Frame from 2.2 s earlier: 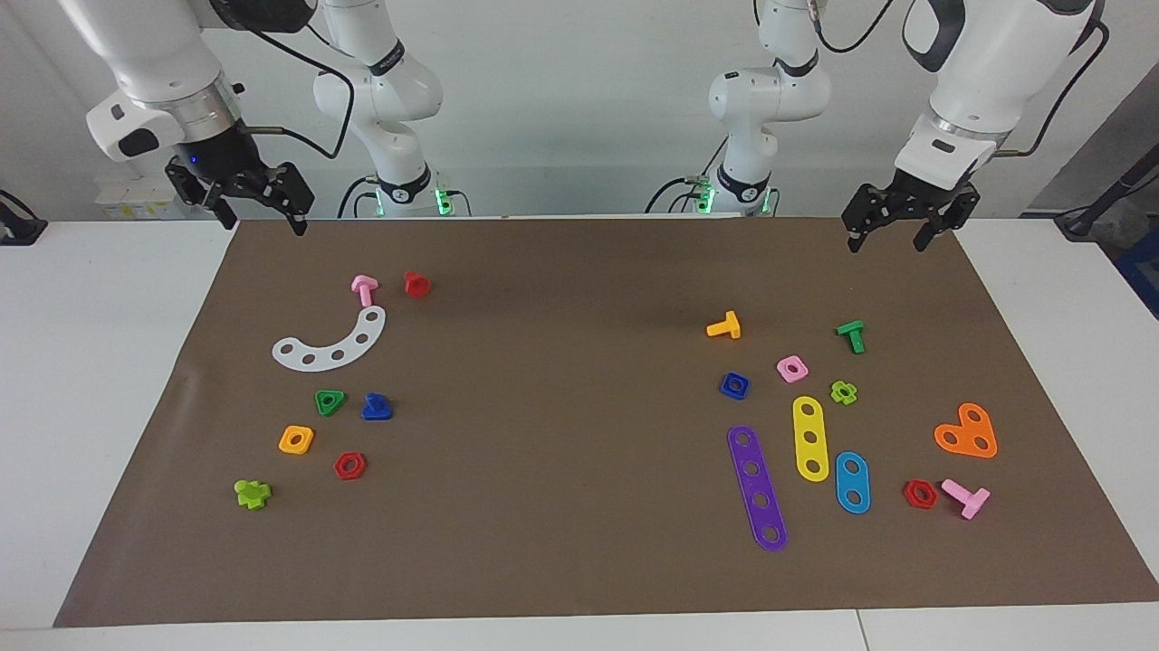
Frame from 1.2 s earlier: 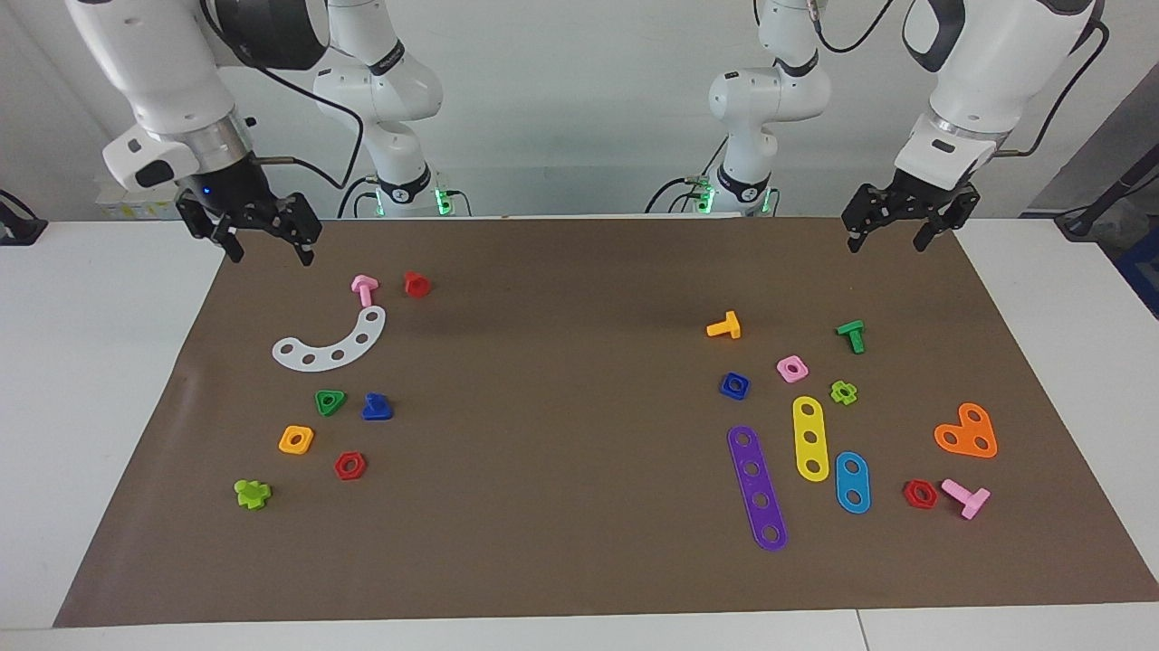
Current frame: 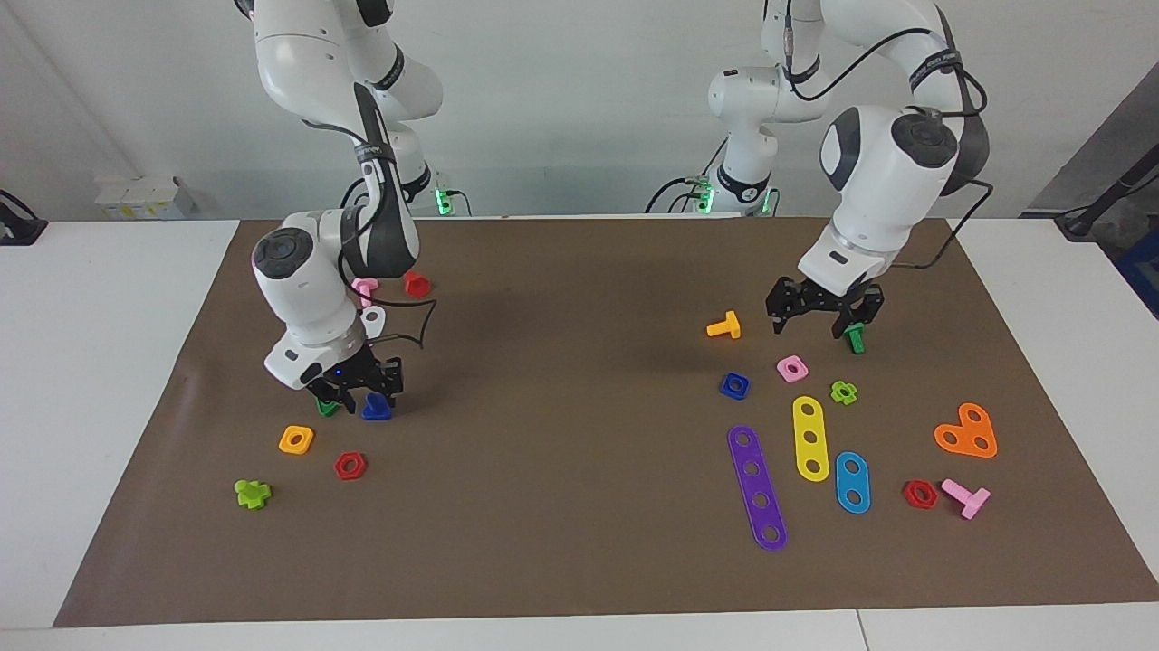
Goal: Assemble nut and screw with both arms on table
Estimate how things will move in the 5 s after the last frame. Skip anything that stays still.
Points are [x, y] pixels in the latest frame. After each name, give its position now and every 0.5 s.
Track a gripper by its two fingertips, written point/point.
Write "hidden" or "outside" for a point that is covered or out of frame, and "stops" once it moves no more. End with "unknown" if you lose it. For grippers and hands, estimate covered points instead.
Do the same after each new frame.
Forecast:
blue triangular-head screw: [377, 407] [377, 407] [377, 407] [377, 407] [388, 407] [450, 401] [552, 381] [587, 386] [599, 387] stops
blue square nut: [733, 385] [733, 385] [733, 385] [733, 385] [733, 385] [733, 385] [734, 385] [738, 385] [740, 383] [724, 382] [681, 377]
robot's left gripper: [779, 330]/[834, 334] [742, 364]/[793, 371] [720, 375]/[765, 388] [717, 376]/[756, 392] [718, 374]/[755, 391] [720, 375]/[751, 390] [726, 379]/[747, 389] [729, 379]/[751, 389] [730, 377]/[754, 385] [715, 379]/[739, 382] [668, 377]/[691, 374]
robot's right gripper: [353, 409]/[390, 403] [360, 408]/[390, 404] [363, 411]/[389, 408] [369, 411]/[384, 409] [369, 412]/[379, 410] [449, 403]/[460, 403] [547, 381]/[558, 381] [591, 390]/[601, 390] [589, 387]/[611, 387] [496, 344]/[552, 350] [346, 319]/[407, 327]

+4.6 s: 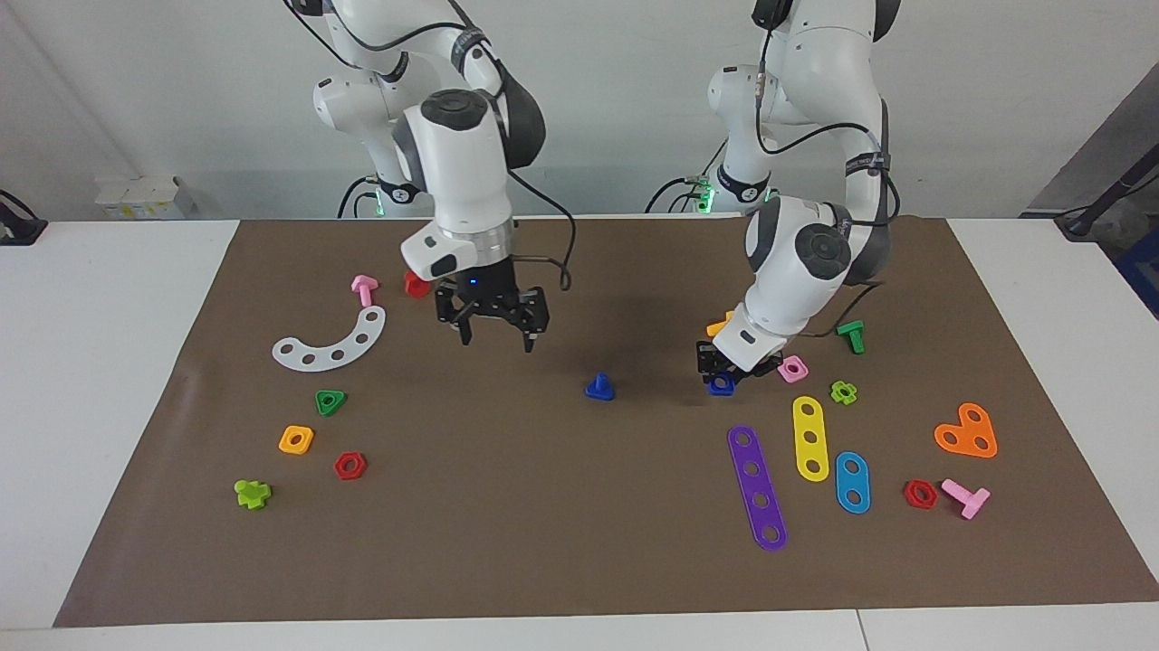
blue square nut: [721, 382] [674, 376] [629, 373] [606, 374] [603, 374] [603, 376] [601, 378] stops
robot's left gripper: [709, 379]/[733, 381] [660, 375]/[684, 373] [609, 370]/[632, 366] [591, 372]/[614, 368] [588, 371]/[611, 367] [588, 372]/[612, 368] [588, 374]/[611, 370] [585, 375]/[608, 370] [585, 378]/[610, 374] [586, 379]/[619, 373] [676, 386]/[707, 378]
robot's right gripper: [471, 342]/[528, 349] [332, 311]/[392, 318] [259, 239]/[324, 246] stops

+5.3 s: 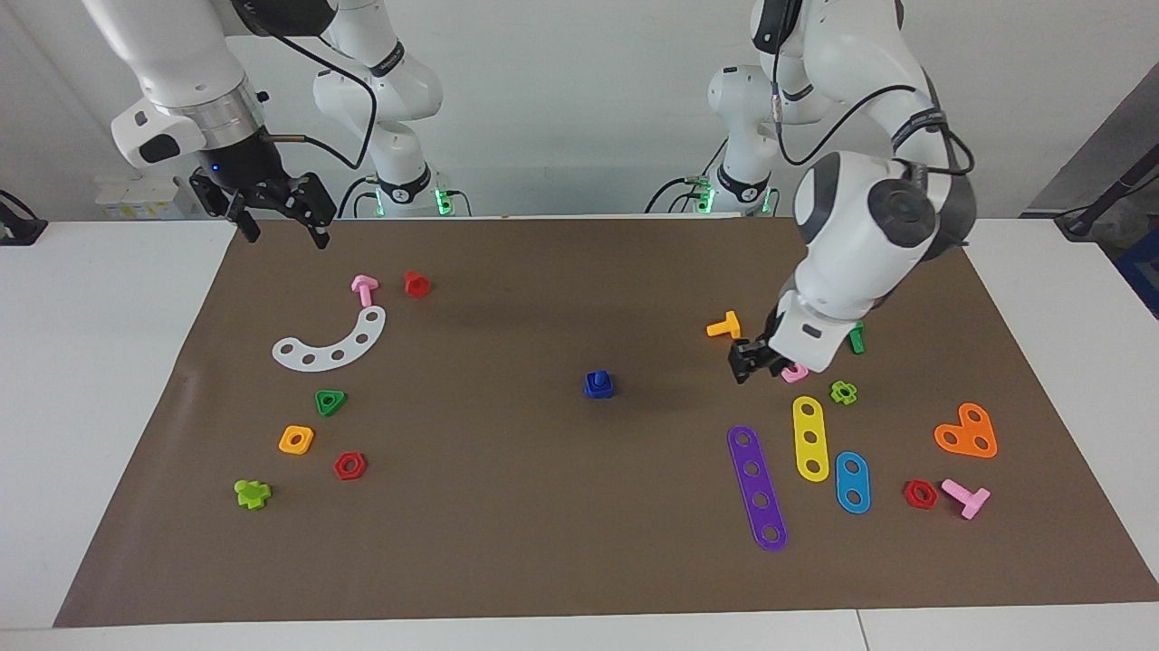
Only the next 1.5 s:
robot's left gripper: [779, 367]/[812, 362] [860, 314]/[897, 311] [878, 265]/[939, 259] [883, 258]/[946, 253]

